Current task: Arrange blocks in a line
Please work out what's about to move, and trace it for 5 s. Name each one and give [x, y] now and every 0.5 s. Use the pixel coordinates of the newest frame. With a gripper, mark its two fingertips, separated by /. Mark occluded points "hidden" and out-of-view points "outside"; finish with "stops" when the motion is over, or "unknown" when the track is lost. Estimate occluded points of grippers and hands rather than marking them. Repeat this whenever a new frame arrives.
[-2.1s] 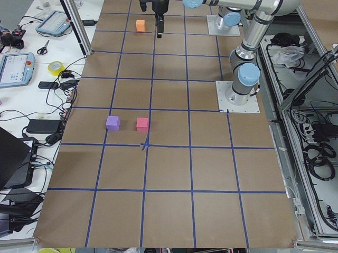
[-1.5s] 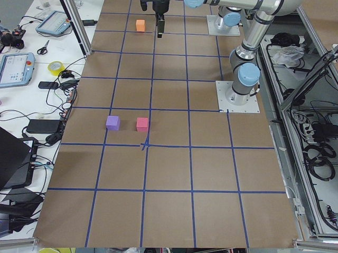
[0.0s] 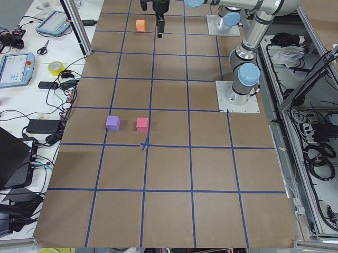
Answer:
orange cube: [140, 26] [140, 26] [140, 26] [140, 26] [140, 26] [140, 25] [140, 28] [142, 37] [142, 45] [141, 53] [141, 54]
robot's right gripper: outside [151, 8]/[151, 1] [142, 19]/[143, 12] [140, 26]/[141, 20] [140, 31]/[142, 24] [140, 30]/[141, 26] [138, 29]/[139, 24] [141, 41]/[143, 36] [144, 52]/[144, 47] [141, 57]/[142, 53] [140, 60]/[141, 55]

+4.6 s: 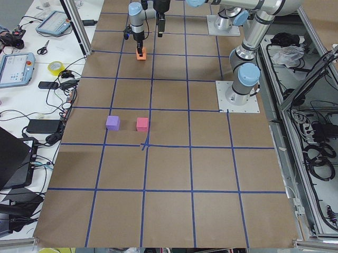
robot's left gripper: [160, 37]/[158, 27] [161, 37]/[159, 26] [161, 37]/[159, 26] [160, 37]/[158, 26] [161, 40]/[160, 30] [141, 49]/[139, 38] [126, 50]/[127, 39] [131, 54]/[133, 44] [136, 59]/[137, 50] [139, 59]/[140, 50] [140, 62]/[141, 54]
robot's right gripper: [141, 58]/[142, 53] [140, 60]/[141, 55] [140, 59]/[141, 52] [140, 41]/[142, 34] [149, 17]/[150, 11] [161, 6]/outside [164, 5]/outside [163, 3]/outside stops

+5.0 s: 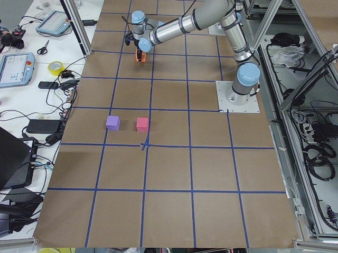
orange cube: [140, 56] [135, 65] [129, 73] [124, 96] [122, 118] [123, 122] [124, 123] [126, 123] stops
robot's left gripper: [140, 62]/[141, 54] [139, 59]/[140, 55] [130, 71]/[130, 66] [121, 106]/[123, 100] [119, 125]/[121, 119] [121, 126]/[123, 119] [122, 126]/[124, 118] [125, 127]/[127, 120] [127, 129]/[128, 122] stops

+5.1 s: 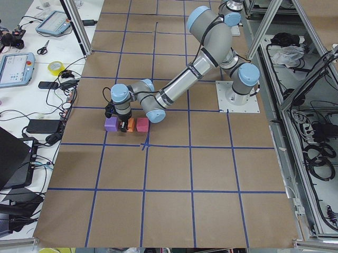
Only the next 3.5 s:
robot's left gripper: [127, 130]/[128, 123] [126, 132]/[129, 122] [125, 132]/[128, 119] [128, 114]/[131, 101] [144, 83]/[146, 69] [156, 54]/[154, 41] [160, 38]/[157, 27] [160, 38]/[158, 28]

